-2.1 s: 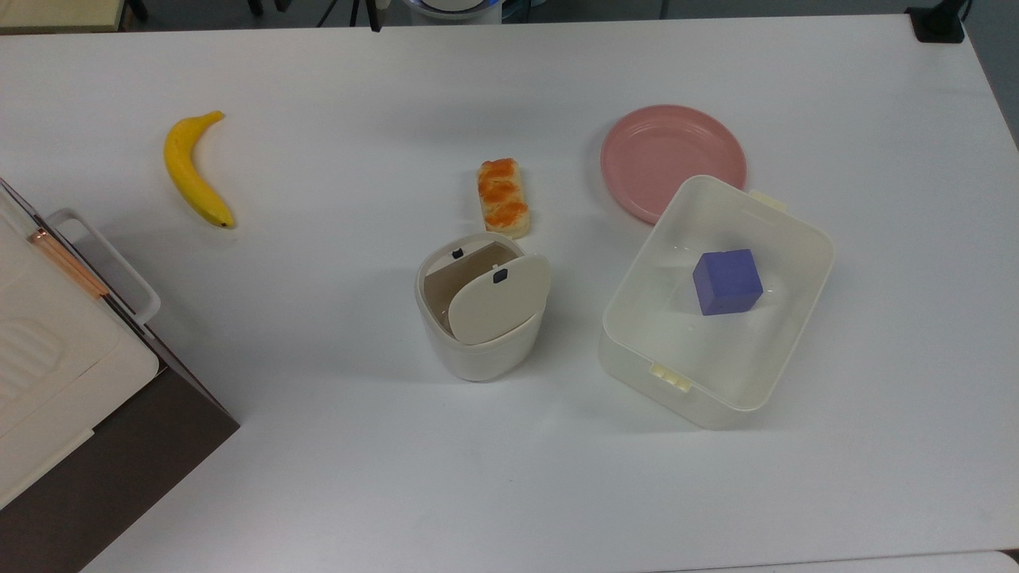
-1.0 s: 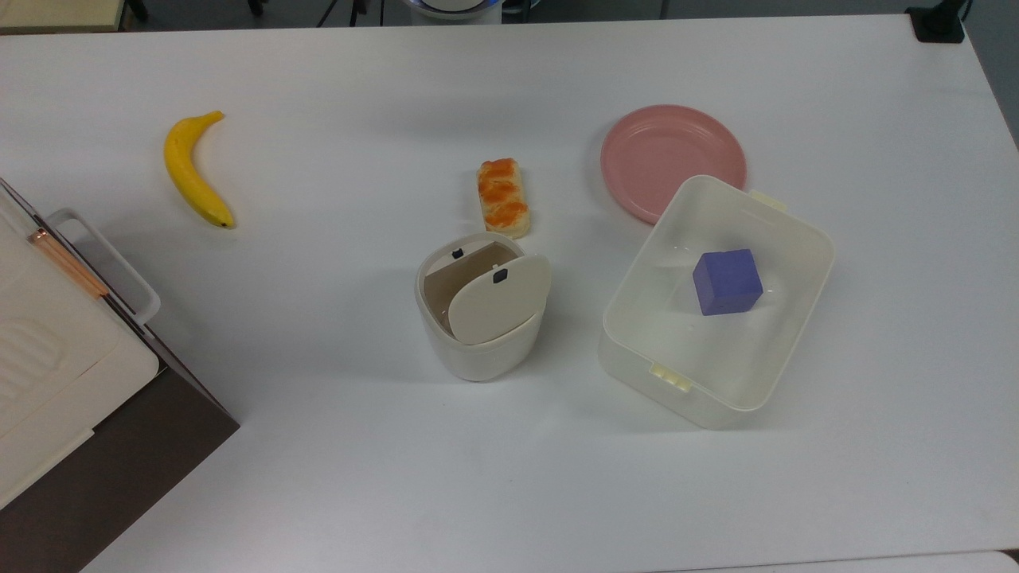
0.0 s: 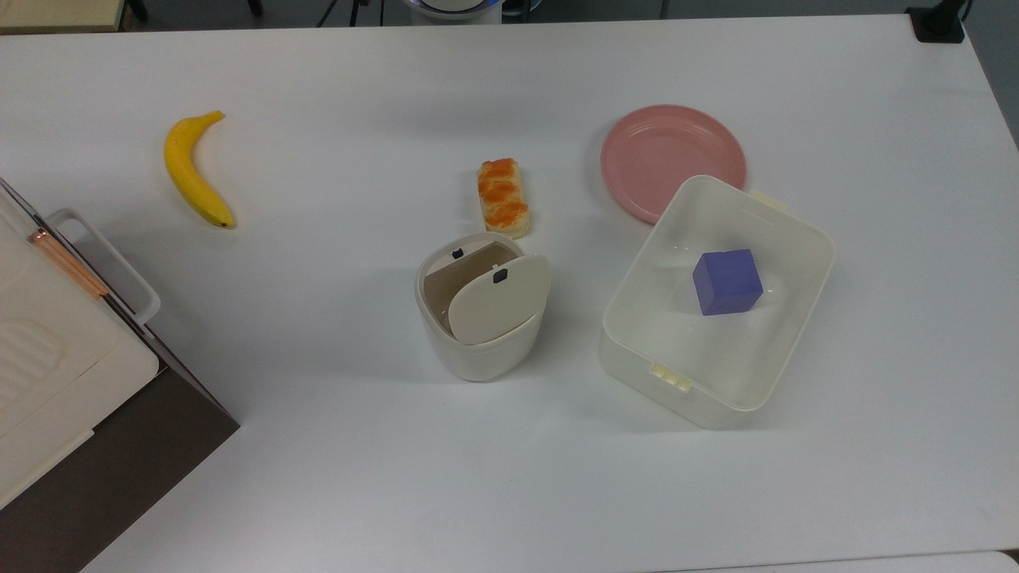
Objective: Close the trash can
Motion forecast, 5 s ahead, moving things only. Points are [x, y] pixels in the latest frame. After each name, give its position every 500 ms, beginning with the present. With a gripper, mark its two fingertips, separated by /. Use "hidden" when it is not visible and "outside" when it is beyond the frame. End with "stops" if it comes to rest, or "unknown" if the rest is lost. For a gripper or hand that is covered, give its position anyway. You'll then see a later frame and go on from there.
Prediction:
gripper: outside/[362, 8] outside outside [284, 1]/[326, 6] [304, 35]/[305, 35] [352, 118]/[352, 118] [406, 200]/[406, 200] [444, 264]/[445, 264] [502, 289]/[503, 289] [517, 308]/[519, 308] [500, 314]/[501, 314]

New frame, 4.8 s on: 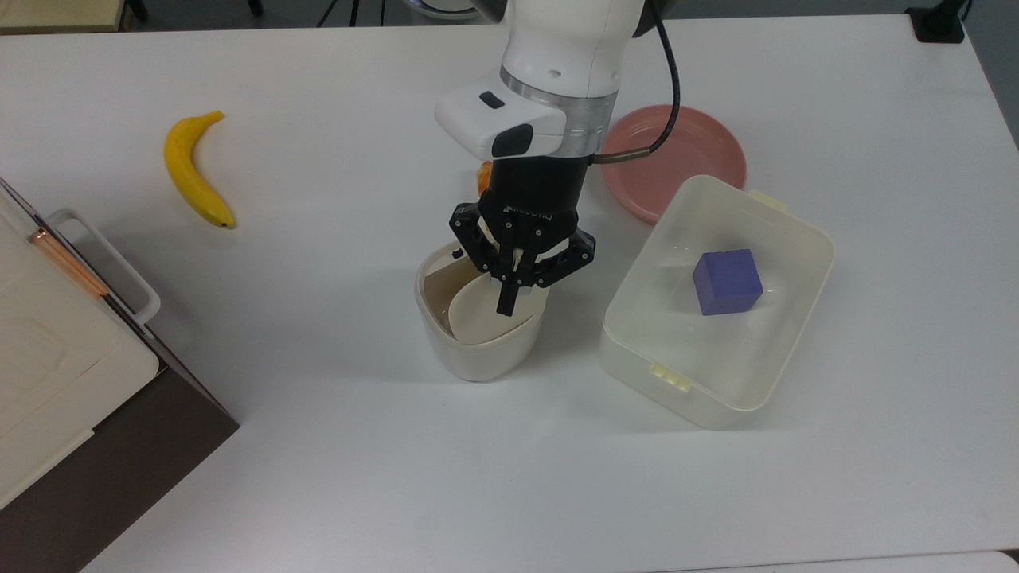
gripper: [507, 311]/[508, 311] [491, 314]/[492, 315] [467, 304]/[468, 304] [448, 285]/[449, 286] [467, 281]/[468, 282] [481, 279]/[482, 279] [480, 278]/[481, 279] [456, 267]/[457, 268] [405, 142]/[406, 142] [336, 53]/[337, 53] [324, 36]/[324, 36]

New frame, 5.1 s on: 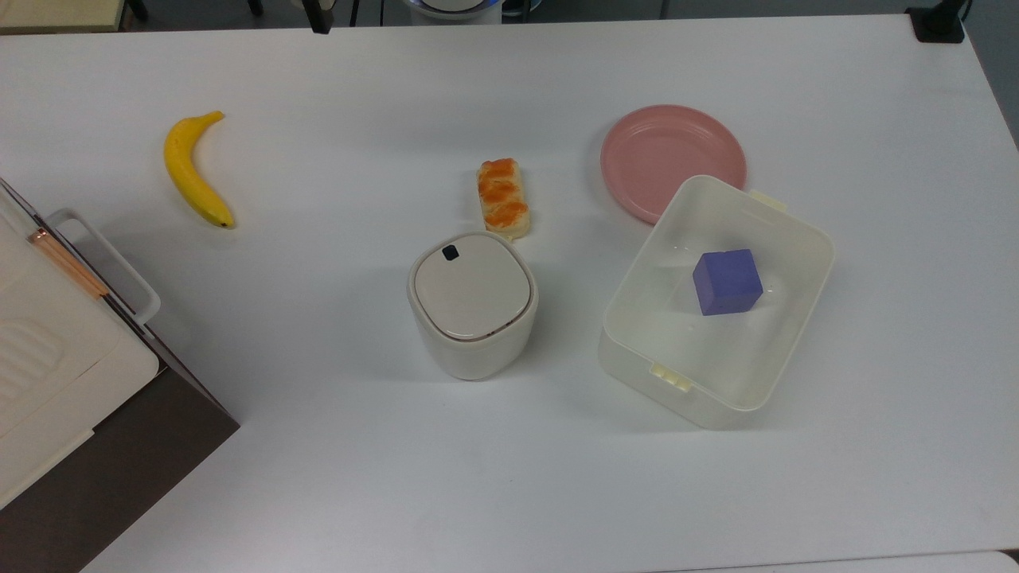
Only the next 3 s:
gripper: [323, 35]/[326, 36] [295, 28]/[354, 33] [293, 16]/[380, 25] [324, 17]/[410, 30] [327, 17]/[414, 24] [334, 21]/[422, 27] [343, 22]/[431, 28]

